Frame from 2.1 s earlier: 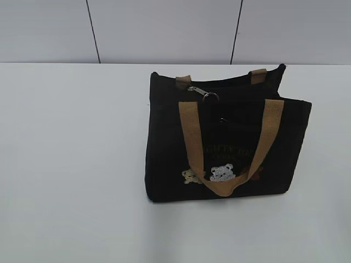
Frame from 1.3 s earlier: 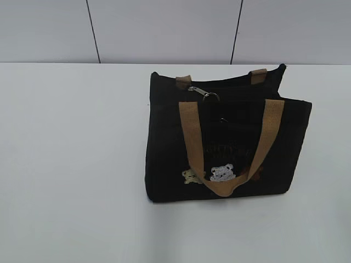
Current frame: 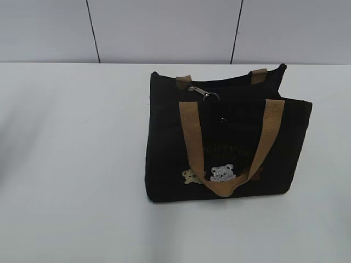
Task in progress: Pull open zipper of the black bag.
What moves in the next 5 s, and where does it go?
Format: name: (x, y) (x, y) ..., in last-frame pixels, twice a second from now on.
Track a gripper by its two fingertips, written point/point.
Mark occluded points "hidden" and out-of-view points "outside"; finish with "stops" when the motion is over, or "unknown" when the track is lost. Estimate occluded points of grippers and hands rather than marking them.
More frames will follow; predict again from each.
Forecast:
robot's left gripper: outside (69, 52)/(88, 61) (136, 84)/(141, 98) (164, 89)/(167, 102) (168, 96)/(168, 97) stops
robot's right gripper: outside outside outside outside outside outside outside outside (274, 70)/(301, 63) (200, 70)/(226, 66) (188, 87)/(213, 82)

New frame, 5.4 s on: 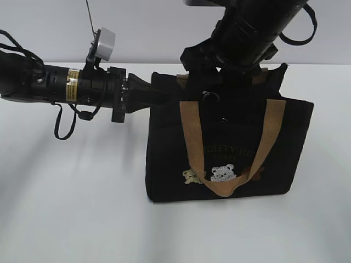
black tote bag with tan handles: (226, 136) (226, 138) (226, 137) (227, 135) (227, 134) (229, 130) (232, 129) (233, 129) (232, 131) (232, 133) (232, 135)
metal zipper pull with ring: (205, 93) (207, 96) (209, 96) (220, 88) (234, 85) (258, 72) (299, 61) (312, 56) hidden hidden hidden
robot's left gripper: (169, 97)/(169, 98) (169, 98)/(169, 98) (169, 97)/(169, 98) (169, 97)/(169, 97) (169, 97)/(169, 97) (169, 96)/(170, 96) (171, 95)/(171, 96) (167, 94)/(167, 95) (166, 91)/(167, 92) (160, 74)/(164, 84) (114, 27)/(127, 34)
robot's right gripper: (190, 98)/(214, 92) (201, 99)/(214, 96) (209, 100)/(209, 100) (222, 85)/(222, 85) (238, 85)/(238, 85) (262, 71)/(262, 71) (294, 60)/(294, 60) (310, 56)/(310, 56) (299, 56)/(317, 56) (291, 55)/(324, 57) (292, 56)/(323, 56)

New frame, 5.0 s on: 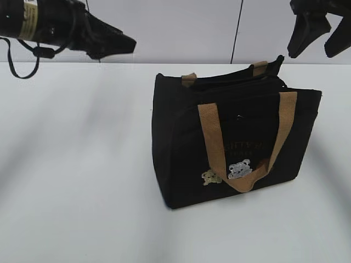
robot's left gripper: (120, 33)/(133, 41) (8, 6)/(32, 3) (5, 71)/(32, 70) (3, 97)/(32, 99) outside outside stops
robot's right gripper: (292, 56)/(324, 56) (294, 52)/(325, 51) (294, 52)/(325, 51) (315, 49)/(346, 50) outside outside outside stops

